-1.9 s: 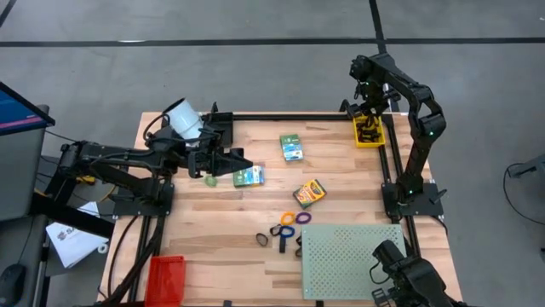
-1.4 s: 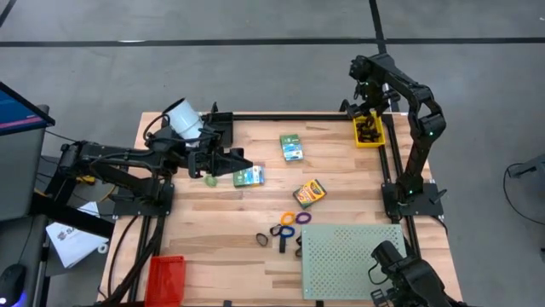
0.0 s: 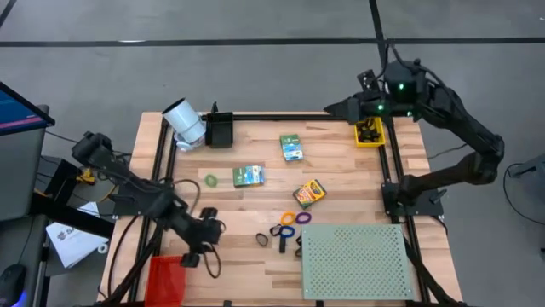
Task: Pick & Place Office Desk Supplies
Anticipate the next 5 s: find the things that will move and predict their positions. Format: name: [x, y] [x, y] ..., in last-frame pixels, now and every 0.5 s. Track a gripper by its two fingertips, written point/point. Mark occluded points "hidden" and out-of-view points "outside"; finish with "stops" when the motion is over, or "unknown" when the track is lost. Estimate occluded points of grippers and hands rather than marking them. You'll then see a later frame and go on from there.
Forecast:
black hair tie: [261, 240] [261, 240] [262, 240] [268, 232] [269, 192] [266, 163] [265, 159] [265, 161] [265, 162] [269, 150] hidden
robot's left gripper: [218, 245]/[215, 252] [253, 228]/[249, 240] [261, 232]/[258, 243] [260, 231]/[260, 232] [264, 193]/[264, 193] [264, 162]/[264, 162] [264, 161]/[264, 161] [263, 165]/[263, 165] [263, 165]/[263, 165] [262, 170]/[261, 170] [253, 197]/[248, 197]
robot's right gripper: [323, 110]/[327, 108] [310, 117]/[313, 115] [310, 123]/[312, 120] [310, 124]/[312, 121] [315, 135]/[318, 128] [293, 165]/[294, 153] [270, 167]/[272, 149] [262, 166]/[264, 150] [263, 163]/[264, 154] [265, 155]/[265, 155] [296, 120]/[296, 120]

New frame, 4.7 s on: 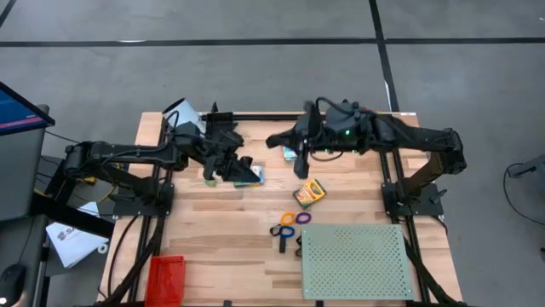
black hair tie: [272, 142] hidden [359, 112] [370, 122] [371, 122] [370, 122] [370, 125] stops
robot's left gripper: [260, 180]/[257, 181] [243, 202]/[237, 203] [238, 193]/[231, 194] [239, 190]/[232, 192] [239, 185]/[233, 187] [240, 185]/[233, 186] [240, 185]/[233, 186] [244, 188]/[239, 190] [225, 233]/[224, 237] [262, 229]/[259, 239] [278, 220]/[276, 230]
robot's right gripper: [272, 141]/[272, 140] [320, 108]/[320, 108] [356, 107]/[356, 107] [369, 118]/[369, 118] [375, 117]/[377, 116] [373, 117]/[377, 116] [367, 118]/[376, 115] [357, 105]/[366, 103] [341, 84]/[346, 84] [339, 91]/[344, 89] [340, 92]/[344, 91]

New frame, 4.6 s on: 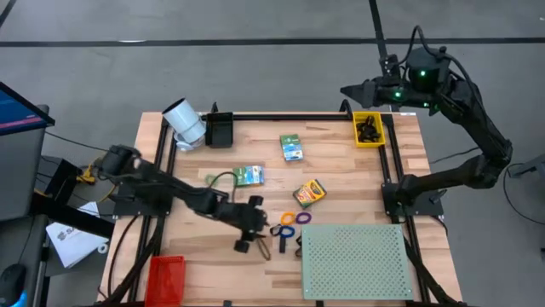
black hair tie: [276, 230] [276, 230] [276, 230] [278, 228] [282, 224] [285, 220] [286, 191] [285, 156] [286, 135] stops
robot's left gripper: [269, 226]/[267, 236] [278, 220]/[276, 228] [278, 222]/[278, 226] [279, 222]/[278, 226] [278, 222]/[278, 227] [279, 217]/[279, 217] [287, 155]/[287, 155] [289, 129]/[289, 129] [290, 133]/[290, 133] [290, 134]/[290, 134] [290, 142]/[290, 142]
robot's right gripper: [339, 90]/[344, 89] [340, 92]/[344, 91] [339, 93]/[343, 91] [338, 94]/[343, 93] [337, 97]/[341, 96] [337, 97]/[341, 96] [321, 141]/[321, 129] [284, 150]/[284, 136] [280, 142]/[281, 128] [282, 136]/[282, 130] [288, 126]/[289, 125]

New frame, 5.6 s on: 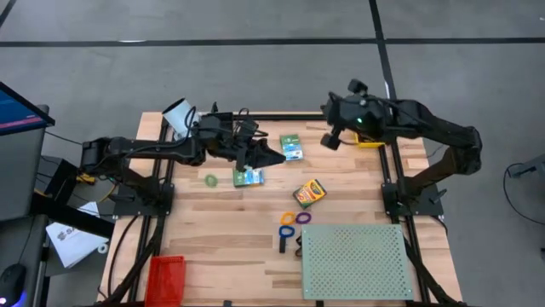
black hair tie: hidden hidden [368, 111] [371, 118] [371, 122] [369, 125] stops
robot's left gripper: [286, 157]/[284, 159] [273, 151]/[270, 154] [268, 147]/[265, 150] [268, 144]/[266, 147] [268, 143]/[266, 145] [268, 143]/[265, 146] [269, 150]/[266, 153] [248, 191]/[249, 196] [266, 231]/[265, 237] [286, 239]/[285, 246] [285, 244]/[284, 251]
robot's right gripper: [321, 109]/[321, 109] [351, 99]/[351, 99] [368, 104]/[368, 104] [371, 116]/[371, 116] [371, 118]/[372, 118] [365, 117]/[372, 115] [361, 110]/[369, 109] [330, 50]/[332, 51] [328, 56]/[325, 55] [325, 67]/[321, 65] [326, 68]/[322, 66]

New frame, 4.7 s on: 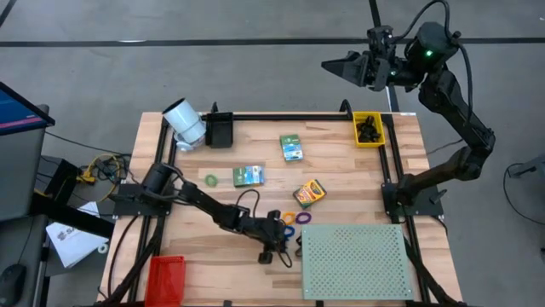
black hair tie: [283, 245] [281, 245] [274, 244] [272, 243] [276, 238] [277, 208] [276, 172] [276, 136] [276, 129] [275, 129] hidden
robot's left gripper: [288, 241]/[287, 248] [283, 246]/[282, 252] [274, 245]/[273, 251] [269, 242]/[269, 245] [275, 238]/[275, 238] [283, 186]/[283, 186] [275, 136]/[275, 136] [273, 126]/[273, 126] [273, 126]/[273, 126] [273, 127]/[273, 127] [274, 133]/[274, 135]
robot's right gripper: [325, 67]/[321, 65] [326, 68]/[322, 66] [326, 71]/[321, 69] [325, 76]/[320, 73] [324, 78]/[320, 75] [309, 134]/[308, 125] [291, 151]/[293, 128] [275, 146]/[280, 123] [276, 138]/[280, 119] [277, 132]/[278, 128] [295, 101]/[295, 101]

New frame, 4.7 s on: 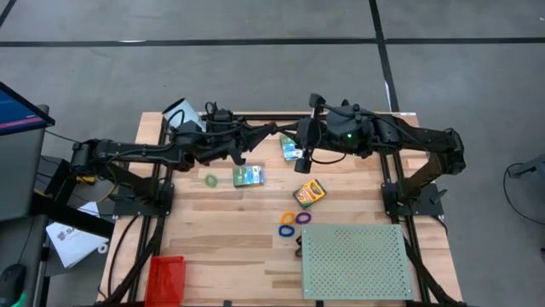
black hair tie: [275, 129] hidden hidden hidden [374, 119] [373, 122] [370, 125] stops
robot's left gripper: [273, 127]/[273, 127] [273, 139]/[272, 141] [261, 134]/[260, 136] [261, 133]/[259, 136] [260, 133]/[259, 136] [258, 132]/[257, 134] [258, 131]/[256, 134] [258, 137]/[256, 140] [262, 182]/[262, 187] [270, 242]/[267, 250] [293, 249]/[291, 260]
robot's right gripper: [279, 129]/[279, 128] [311, 84]/[311, 84] [355, 57]/[355, 57] [365, 80]/[365, 80] [376, 112]/[376, 112] [378, 119]/[378, 119] [370, 121]/[376, 118] [363, 114]/[370, 111] [335, 75]/[338, 74] [358, 72]/[357, 69] [369, 81]/[364, 75]

